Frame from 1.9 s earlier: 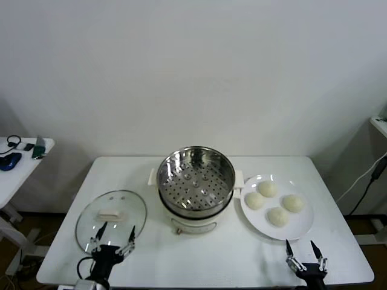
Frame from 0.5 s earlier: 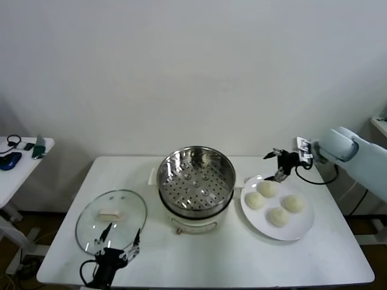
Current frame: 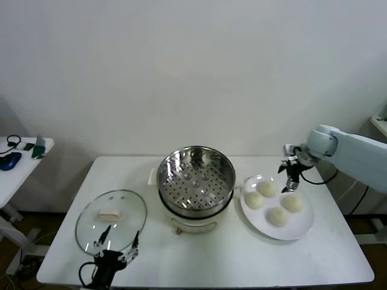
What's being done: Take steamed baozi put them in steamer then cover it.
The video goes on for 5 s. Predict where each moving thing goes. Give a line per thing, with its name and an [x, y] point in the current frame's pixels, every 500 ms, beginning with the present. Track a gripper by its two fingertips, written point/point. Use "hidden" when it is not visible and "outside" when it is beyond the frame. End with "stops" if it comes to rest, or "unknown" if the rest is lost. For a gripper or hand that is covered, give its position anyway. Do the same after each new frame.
white baozi: [267, 188] [267, 188] [267, 188] [256, 173] [245, 157] [235, 142] [204, 164] [198, 168] stops
robot's left gripper: [112, 224]/[139, 229] [112, 226]/[139, 231] [112, 227]/[139, 232] [112, 227]/[139, 231] [113, 227]/[140, 232] [114, 226]/[142, 231] [113, 227]/[140, 232] [112, 226]/[140, 231] [114, 226]/[141, 231] [115, 227]/[143, 233] [110, 232]/[139, 237]
robot's right gripper: [282, 176]/[285, 195] [276, 179]/[279, 198] [271, 180]/[274, 198] [270, 182]/[273, 196] [266, 160]/[272, 173] [219, 147]/[234, 157] [195, 164]/[211, 169] [190, 165]/[208, 169] [207, 146]/[226, 157] [261, 160]/[268, 181] [261, 182]/[266, 202]

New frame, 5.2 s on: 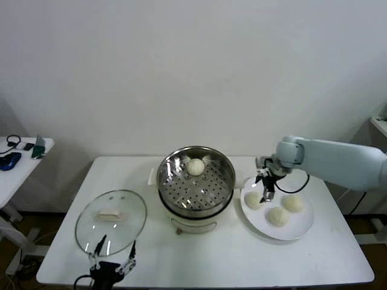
white baozi: [255, 201] [255, 191] [256, 182] [249, 174] [211, 173] [180, 174] [176, 180] stops
robot's left gripper: [108, 233]/[136, 237] [106, 232]/[134, 236] [104, 232]/[133, 236] [108, 227]/[137, 232] [110, 224]/[139, 229] [109, 224]/[137, 229] [109, 224]/[138, 229] [112, 223]/[141, 229] [112, 225]/[141, 230] [111, 228]/[139, 233] [110, 228]/[139, 233]
robot's right gripper: [258, 186]/[262, 205] [255, 191]/[258, 207] [254, 189]/[257, 201] [248, 150]/[251, 164] [194, 150]/[198, 164] [176, 171]/[181, 184] [174, 170]/[180, 188] [214, 154]/[222, 174] [274, 179]/[282, 201] [281, 199]/[288, 220] [279, 205]/[285, 226]

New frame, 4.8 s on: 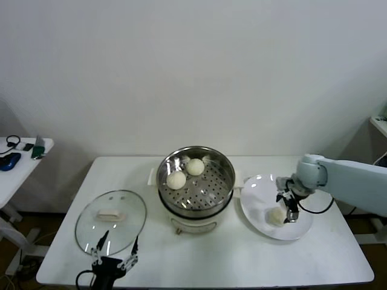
white baozi: [278, 216] [277, 216] [276, 203] [243, 180] [219, 170] [208, 181] [197, 192] [192, 196] stops
robot's right gripper: [280, 203]/[287, 225] [279, 207]/[284, 225] [274, 191]/[282, 208] [242, 154]/[258, 169] [200, 177]/[221, 183] [187, 193]/[207, 195] [187, 186]/[211, 189] [244, 149]/[264, 163] [293, 171]/[306, 191] [296, 186]/[307, 206] [292, 194]/[301, 213]

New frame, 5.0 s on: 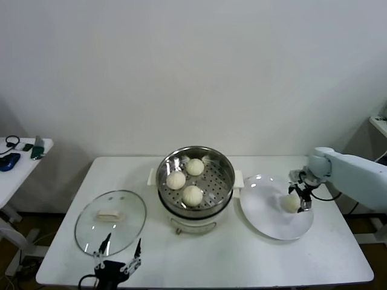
white baozi: [293, 203] [292, 202] [288, 181] [261, 180] [233, 180] [212, 180] stops
robot's left gripper: [113, 231]/[142, 236] [114, 230]/[143, 235] [115, 228]/[144, 234] [114, 224]/[144, 230] [111, 223]/[140, 228] [111, 224]/[140, 229] [111, 223]/[140, 228] [114, 221]/[144, 227] [117, 218]/[145, 224] [114, 214]/[143, 223] [103, 207]/[130, 218]
robot's right gripper: [292, 194]/[301, 213] [294, 194]/[301, 211] [285, 171]/[292, 188] [239, 151]/[247, 171] [215, 164]/[222, 182] [213, 173]/[220, 190] [211, 167]/[219, 187] [212, 141]/[212, 164] [244, 121]/[230, 139] [284, 142]/[262, 152] [308, 198]/[284, 201]

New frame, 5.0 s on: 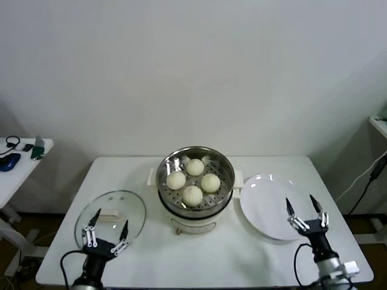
glass lid with white handle: [111, 222] [111, 222] [111, 222] [111, 222] [110, 223] [109, 218] [108, 193] [133, 177] [177, 172] [196, 174] [197, 178]
robot's left gripper: [103, 207]/[130, 218] [101, 204]/[114, 217] [103, 203]/[110, 216] [105, 200]/[110, 212] [107, 205]/[109, 209] [107, 204]/[108, 205] [98, 178]/[99, 180] [121, 156]/[122, 158] [171, 146]/[171, 147] [197, 151]/[198, 153] [194, 156]/[195, 157]
robot's right gripper: [308, 198]/[284, 201] [302, 226]/[277, 228] [302, 236]/[277, 237] [300, 241]/[275, 242] [300, 242]/[275, 243] [300, 240]/[275, 241] [304, 236]/[278, 237] [301, 234]/[275, 236] [302, 238]/[276, 241] stops

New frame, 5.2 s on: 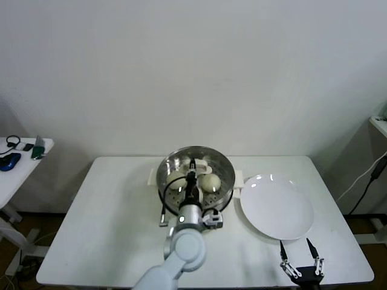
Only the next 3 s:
robot's left gripper: [193, 157]/[194, 159] [194, 157]/[195, 158] [195, 157]/[195, 159] [194, 158]/[194, 161] [192, 152]/[196, 166] [156, 154]/[175, 169] [119, 195]/[146, 201]

